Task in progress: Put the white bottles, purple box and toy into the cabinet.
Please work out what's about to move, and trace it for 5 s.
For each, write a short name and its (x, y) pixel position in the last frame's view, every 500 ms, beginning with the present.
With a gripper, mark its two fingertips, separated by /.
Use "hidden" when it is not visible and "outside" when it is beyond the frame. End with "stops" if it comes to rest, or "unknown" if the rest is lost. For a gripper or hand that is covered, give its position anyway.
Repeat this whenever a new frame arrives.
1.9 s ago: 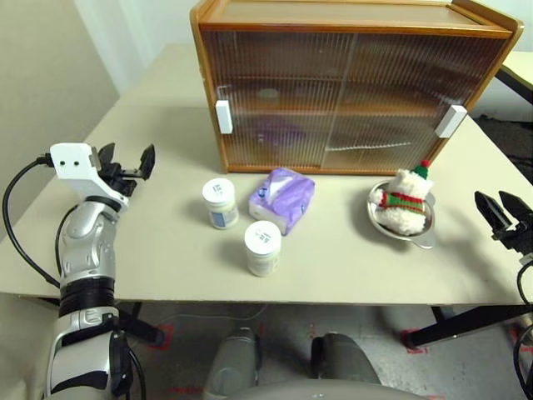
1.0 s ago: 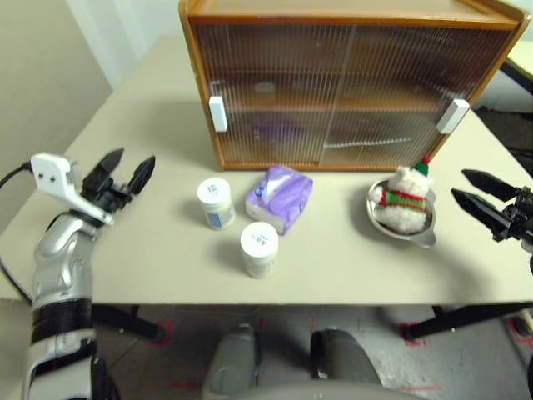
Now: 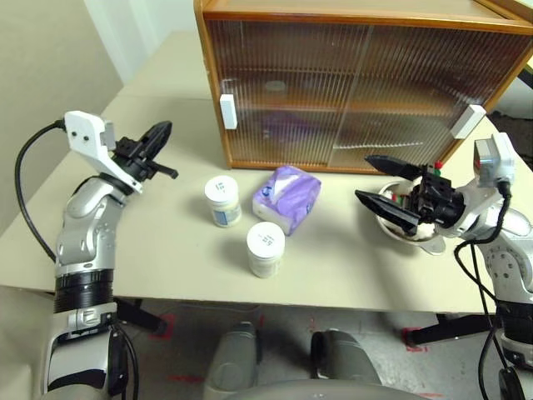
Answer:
ribbed glass sliding door: (285, 97) (281, 97) (277, 97) (277, 98) (279, 99) (322, 98) (351, 98) (375, 97) (382, 99) (388, 100) (393, 102)
white bottle with blue label: (224, 202) (221, 203) (218, 203) (219, 202) (221, 201) (217, 202) (214, 203) (204, 206) (208, 205) (212, 204) (214, 203)
white bottle with blue label: (266, 250) (264, 251) (261, 251) (261, 248) (262, 246) (260, 248) (257, 248) (247, 251) (251, 249) (255, 248) (257, 248)
purple tissue pack: (286, 199) (284, 200) (281, 200) (281, 198) (281, 198) (279, 198) (275, 198) (264, 199) (269, 199) (273, 199) (276, 199)
left gripper: (168, 121)/(172, 123) (190, 112)/(193, 114) (202, 107)/(204, 109) (207, 104)/(210, 107) (217, 110)/(219, 112) (252, 111)/(254, 114) (280, 112)/(282, 116) (302, 107)/(304, 111) (242, 130)/(255, 142) (182, 153)/(206, 172) (175, 189)/(197, 212)
right gripper: (355, 192)/(364, 158) (343, 191)/(355, 158) (335, 189)/(350, 157) (332, 188)/(347, 156) (331, 187)/(346, 155) (335, 189)/(350, 157) (336, 173)/(356, 148) (344, 176)/(366, 151) (339, 175)/(358, 149) (335, 174)/(350, 148) (334, 174)/(350, 147)

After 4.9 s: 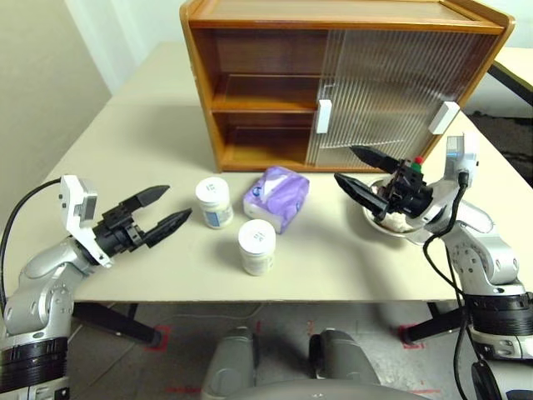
ribbed glass sliding door: (394, 102) (390, 101) (393, 102) (394, 102) (393, 102) (389, 100) (385, 98) (381, 96) (376, 94) (370, 92) (366, 92)
white bottle with blue label: (215, 203) (212, 204) (216, 203) (217, 202) (227, 172) (236, 157) (246, 148) (253, 139) (253, 137) stops
white bottle with blue label: (257, 248) (255, 248) (258, 247) (258, 247) (257, 249) (254, 250) (252, 251) (249, 252) (246, 252) (242, 253) (240, 253)
purple tissue pack: (277, 199) (274, 199) (277, 199) (278, 199) (276, 200) (273, 200) (270, 199) (267, 199) (264, 199) stops
left gripper: (170, 186)/(192, 209) (195, 201)/(214, 225) (206, 202)/(227, 223) (213, 202)/(233, 219) (224, 175)/(245, 188) (232, 162)/(253, 172) (238, 153)/(260, 162) (243, 146)/(266, 152) (242, 145)/(265, 151) (238, 144)/(266, 149) (235, 143)/(269, 148)
right gripper: (334, 174)/(350, 148) (333, 173)/(349, 145) (331, 173)/(347, 146) (331, 174)/(346, 147) (330, 173)/(346, 146) (324, 176)/(342, 149) (316, 180)/(336, 153) (306, 184)/(328, 157) (303, 192)/(325, 164) (305, 196)/(328, 169) (300, 195)/(323, 166)

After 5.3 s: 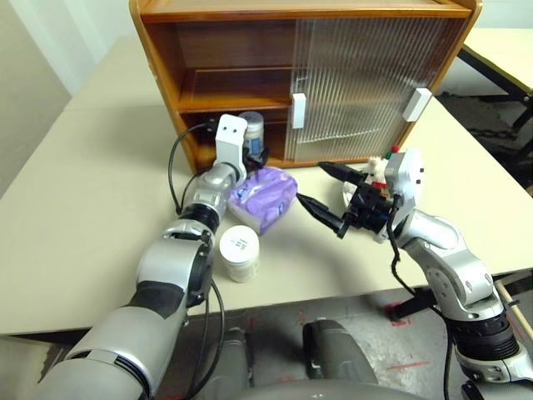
ribbed glass sliding door: (366, 92) (368, 92) (373, 93) (376, 94) (378, 94) (379, 95) (378, 95) (375, 94) (373, 94) (366, 93) (355, 92)
white bottle with blue label: (251, 135) (253, 135) (257, 134) (260, 134) (262, 134) (264, 134) (263, 134) (262, 134) (262, 134) (269, 134) (275, 133)
left gripper: (235, 143)/(269, 148) (231, 147)/(266, 152) (225, 145)/(261, 150) (225, 142)/(253, 146) (229, 140)/(246, 142) (233, 138)/(240, 139) (237, 138)/(241, 139) (240, 137)/(244, 138) (238, 130)/(243, 131) (250, 127)/(254, 129) (252, 127)/(257, 129)
right gripper: (296, 193)/(317, 163) (288, 195)/(307, 163) (284, 196)/(302, 163) (283, 198)/(301, 165) (283, 199)/(301, 166) (282, 200)/(300, 167) (282, 200)/(299, 166) (281, 199)/(299, 166) (282, 201)/(300, 168) (284, 201)/(303, 168) (286, 201)/(305, 168)

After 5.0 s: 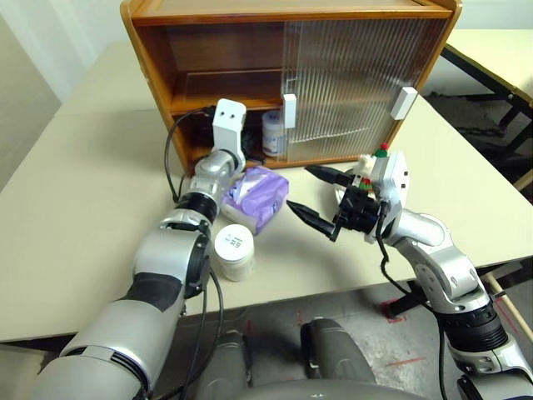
ribbed glass sliding door: (355, 92) (361, 94) (368, 96) (377, 96) (382, 97) (387, 98) (388, 99) (383, 97) (382, 97) (378, 96) (376, 96)
white bottle with blue label: (275, 133) (281, 135) (286, 136) (293, 136) (297, 136) (301, 137) (303, 138) (298, 136) (297, 136) (294, 136) (291, 136)
white bottle with blue label: (235, 252) (239, 252) (242, 251) (248, 250) (252, 248) (255, 246) (256, 233) (250, 187) (249, 150) (241, 166) (245, 147)
purple tissue pack: (254, 199) (259, 199) (263, 199) (270, 199) (274, 198) (278, 199) (279, 198) (279, 190) (281, 177) (269, 196) (263, 200)
left gripper: (252, 127)/(257, 129) (225, 118)/(250, 128) (218, 160)/(238, 186) (225, 209)/(235, 247) (238, 238)/(243, 278) (251, 236)/(258, 273) (252, 229)/(261, 258) (246, 189)/(261, 211) (247, 156)/(264, 174) (239, 173)/(252, 192) (242, 156)/(257, 170)
right gripper: (286, 201)/(305, 168) (295, 194)/(313, 163) (305, 194)/(323, 164) (317, 193)/(335, 165) (326, 198)/(344, 170) (326, 200)/(345, 172) (325, 200)/(344, 172) (323, 199)/(341, 172) (316, 199)/(334, 171) (315, 197)/(335, 169) (314, 195)/(334, 168)

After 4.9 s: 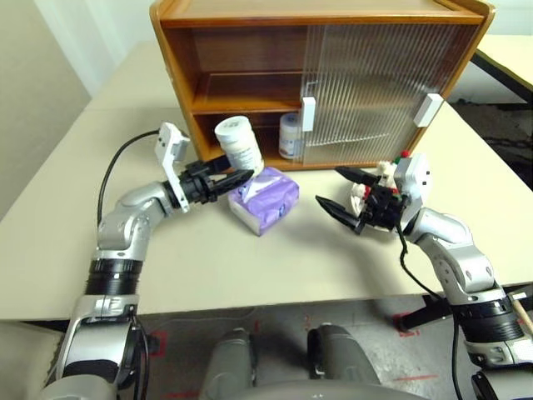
ribbed glass sliding door: (376, 96) (376, 96) (374, 95) (370, 94) (368, 94) (366, 92) stops
white bottle with blue label: (291, 136) (291, 136) (290, 136) (287, 135) (285, 135) stops
white bottle with blue label: (241, 148) (261, 144) (260, 138) (257, 135) (252, 133) (249, 133) stops
purple tissue pack: (263, 200) (262, 200) (261, 196) (261, 200) (260, 201) (258, 200) (257, 200) (257, 200) (256, 204) (251, 207) (253, 208)
left gripper: (240, 157)/(254, 172) (252, 151)/(271, 163) (250, 145)/(270, 154) (246, 142)/(267, 150) (242, 140)/(264, 147) (236, 143)/(262, 149) (230, 145)/(260, 150) (227, 145)/(261, 150) (225, 146)/(259, 152) (215, 154)/(237, 153) (237, 192)/(250, 186)
right gripper: (315, 196)/(335, 168) (310, 194)/(331, 167) (310, 195)/(330, 169) (311, 197)/(330, 170) (309, 201)/(328, 173) (308, 204)/(327, 176) (306, 208)/(326, 179) (304, 202)/(325, 174) (297, 199)/(316, 172) stops

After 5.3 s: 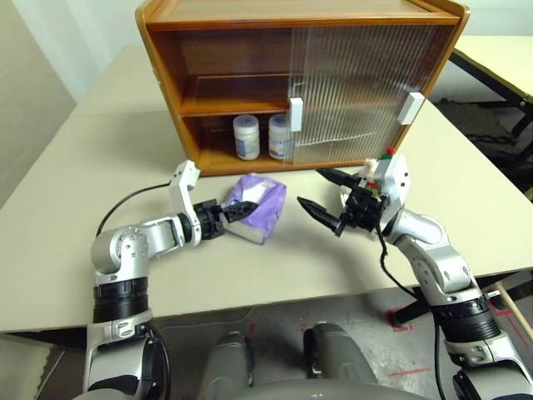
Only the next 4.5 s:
purple tissue pack: (254, 208) (250, 191) (242, 139) (247, 96) (250, 79) (252, 85) (255, 87) (253, 82) (253, 74) (251, 73)
left gripper: (250, 215)/(258, 205) (239, 192)/(244, 182) (227, 143)/(229, 131) (234, 106)/(237, 95) (233, 83)/(242, 61) (226, 82)/(245, 56) (218, 95)/(241, 89) (240, 95)/(252, 95) (252, 86)/(257, 87) (245, 92)/(268, 101)
right gripper: (297, 197)/(316, 169) (296, 197)/(315, 168) (296, 197)/(314, 168) (295, 196)/(313, 168) (295, 196)/(314, 168) (295, 196)/(315, 168) (295, 197)/(314, 168) (295, 196)/(314, 168) (296, 195)/(315, 167) (298, 184)/(318, 160)

